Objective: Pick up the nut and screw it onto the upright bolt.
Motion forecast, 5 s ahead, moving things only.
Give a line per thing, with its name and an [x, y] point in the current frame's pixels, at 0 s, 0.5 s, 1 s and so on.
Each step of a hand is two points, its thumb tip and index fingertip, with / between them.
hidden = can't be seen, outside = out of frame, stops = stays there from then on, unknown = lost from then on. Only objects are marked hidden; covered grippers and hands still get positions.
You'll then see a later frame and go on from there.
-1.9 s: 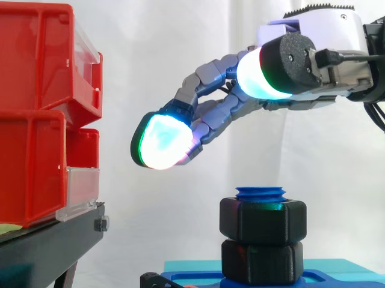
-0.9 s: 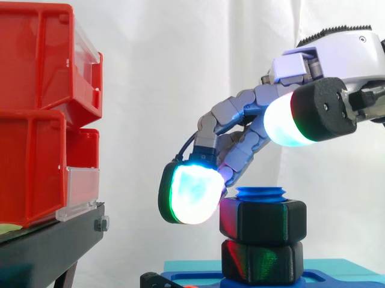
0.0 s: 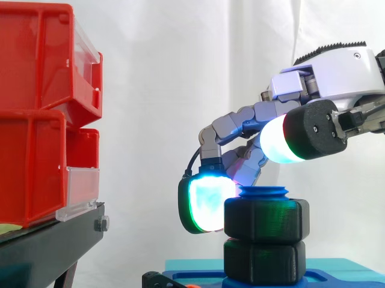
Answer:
robot hand with glowing fingertips: [263, 145]/[211, 229] [261, 148]/[221, 230] [263, 151]/[233, 236] [262, 132]/[250, 218] [252, 90]/[213, 178] [244, 78]/[176, 174] [255, 105]/[181, 204] [261, 125]/[197, 222] [261, 135]/[211, 226] [259, 140]/[221, 226] [256, 128]/[214, 216]

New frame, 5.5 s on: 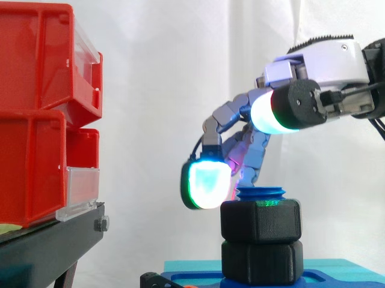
robot hand with glowing fingertips: [253, 116]/[206, 205] [253, 102]/[209, 203] [255, 94]/[208, 204] [256, 95]/[198, 205] [252, 100]/[186, 207] [253, 116]/[179, 218] [258, 128]/[185, 228] [263, 139]/[199, 237] [261, 137]/[204, 231] [259, 124]/[198, 215] [257, 112]/[192, 199]

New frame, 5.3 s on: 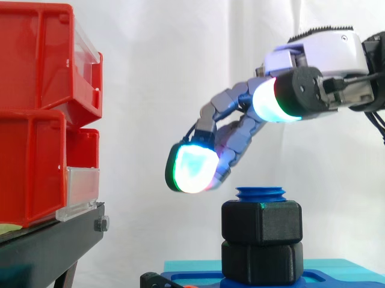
robot hand with glowing fingertips: [255, 104]/[188, 189] [257, 108]/[192, 199] [258, 112]/[196, 208] [268, 135]/[200, 228] [267, 137]/[204, 228] [269, 148]/[208, 232] [270, 152]/[211, 235] [271, 157]/[214, 238] [272, 160]/[216, 240] [274, 165]/[217, 244] [276, 171]/[217, 249]

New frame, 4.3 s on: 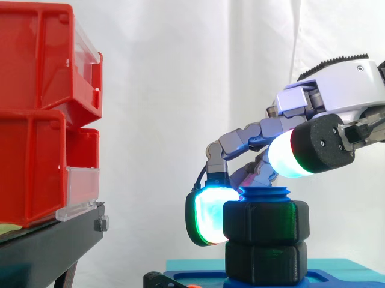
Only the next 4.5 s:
robot hand with glowing fingertips: [272, 160]/[217, 241] [276, 171]/[217, 249] [275, 171]/[218, 249] [274, 172]/[221, 250] [274, 173]/[217, 255] [274, 141]/[221, 224] [328, 81]/[271, 164] [376, 46]/[316, 133] [384, 18]/[307, 130] [380, 1]/[289, 97]

